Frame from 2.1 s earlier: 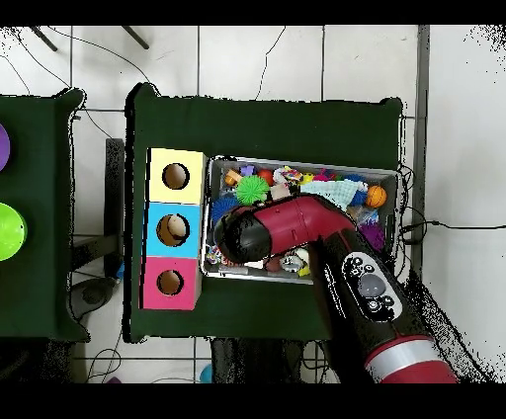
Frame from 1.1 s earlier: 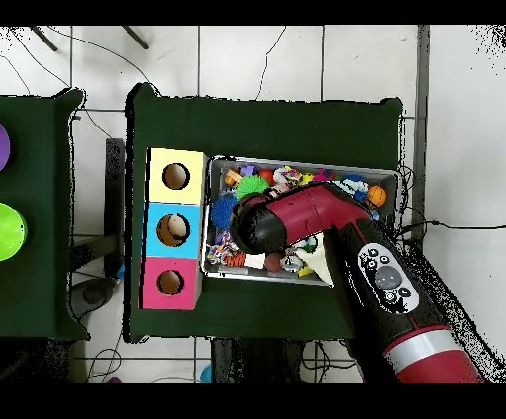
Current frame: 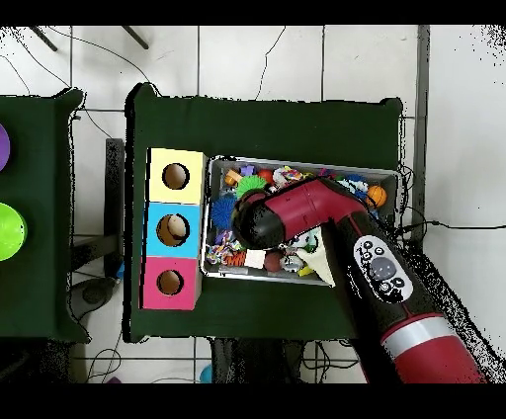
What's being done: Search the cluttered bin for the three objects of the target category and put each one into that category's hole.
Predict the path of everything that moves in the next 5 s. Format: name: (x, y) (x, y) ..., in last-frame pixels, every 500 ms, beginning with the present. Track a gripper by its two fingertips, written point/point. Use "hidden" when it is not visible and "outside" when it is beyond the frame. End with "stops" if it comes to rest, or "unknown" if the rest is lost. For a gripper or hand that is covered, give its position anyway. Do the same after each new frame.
gripper: (253, 198)/(266, 189) (257, 196)/(270, 187) (261, 205)/(273, 196) (270, 223)/(281, 213) (279, 219)/(289, 208) (280, 218)/(290, 206) (281, 214)/(291, 203) (288, 209)/(297, 197) (292, 207)/(301, 195) (303, 205)/(303, 205) (312, 213)/(312, 213)

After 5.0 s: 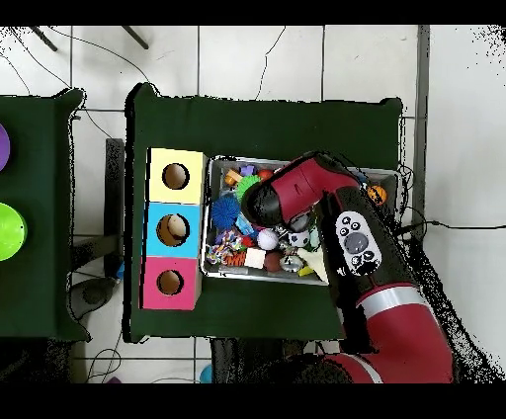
small yellow keychain toy: hidden hidden (293, 232) (282, 245) (250, 266) (228, 278) (202, 268) (185, 264) (181, 275) (180, 283) (179, 292)
gripper: (312, 212)/(312, 212) (309, 216)/(309, 216) (295, 222)/(295, 222) (281, 226)/(281, 226) (246, 249)/(246, 249) (223, 266)/(223, 266) (196, 252)/(196, 252) (176, 249)/(176, 249) (176, 262)/(176, 262) (177, 270)/(177, 270) (174, 278)/(174, 278)

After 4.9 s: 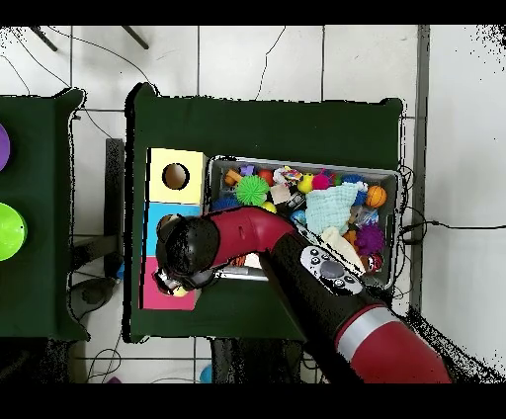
small yellow keychain toy: (179, 290) (178, 300) (176, 303) (173, 301) (171, 298) (170, 298) (169, 298) (168, 298) (166, 296) (164, 293) (164, 291)
gripper: (174, 279)/(174, 279) (170, 291)/(170, 291) (168, 287)/(168, 287) (166, 281)/(166, 281) (165, 278)/(165, 278) (164, 279)/(164, 279) (161, 280)/(161, 280) (161, 280)/(161, 280) (159, 276)/(159, 276) (158, 269)/(158, 269) (156, 270)/(156, 270)

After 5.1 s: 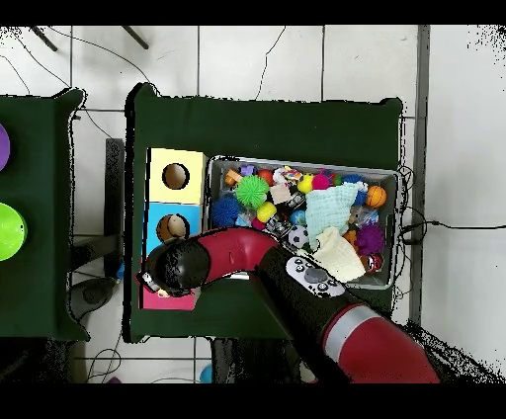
gripper: (156, 270)/(156, 270) (156, 270)/(156, 270) (156, 270)/(156, 270) (158, 271)/(158, 271) (160, 272)/(160, 272) (164, 275)/(164, 275) (165, 277)/(165, 277) (164, 280)/(164, 280) (165, 281)/(165, 281) (162, 287)/(172, 275) (162, 287)/(173, 275)

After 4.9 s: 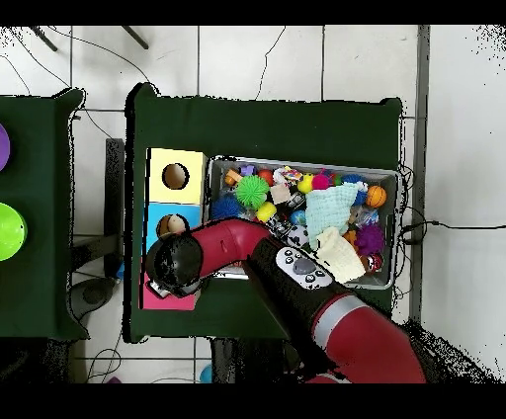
gripper: (162, 287)/(172, 275) (162, 287)/(173, 275) (162, 287)/(173, 275) (163, 288)/(174, 276) (168, 291)/(179, 278) (177, 279)/(188, 266) (189, 252)/(198, 239) (203, 222)/(212, 208) (222, 205)/(232, 192) (249, 203)/(260, 190) (266, 206)/(279, 194)

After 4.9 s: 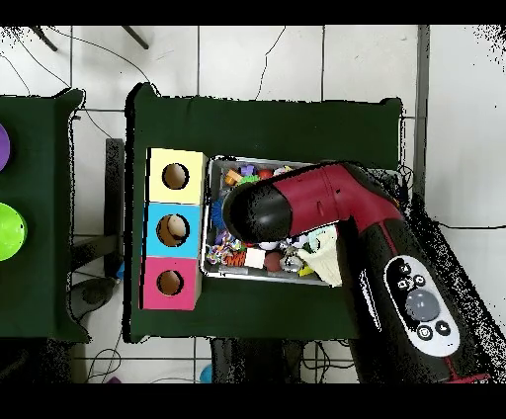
gripper: (265, 207)/(278, 194) (270, 208)/(282, 195) (284, 211)/(295, 198) (284, 218)/(293, 205) (290, 220)/(298, 207) (303, 211)/(310, 198) (307, 198)/(314, 185) (307, 196)/(313, 183) (313, 198)/(318, 184) (321, 201)/(326, 187) (336, 212)/(340, 199)

